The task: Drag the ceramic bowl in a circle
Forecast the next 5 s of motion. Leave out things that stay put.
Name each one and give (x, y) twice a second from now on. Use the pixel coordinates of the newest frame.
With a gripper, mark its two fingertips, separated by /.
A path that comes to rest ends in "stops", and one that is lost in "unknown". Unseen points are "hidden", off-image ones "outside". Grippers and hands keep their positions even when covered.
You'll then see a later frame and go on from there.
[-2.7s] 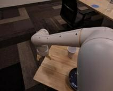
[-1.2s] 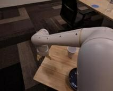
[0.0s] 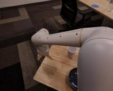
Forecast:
robot's right gripper: (40, 60)/(51, 59) (45, 57)/(57, 56) (55, 59)/(67, 60) (55, 59)/(67, 60) (63, 61)/(74, 64) (69, 67)/(80, 71) (68, 67)/(80, 71) (69, 69)/(80, 73) (72, 62)/(83, 65) (84, 63)/(96, 68) (95, 77)/(110, 86)

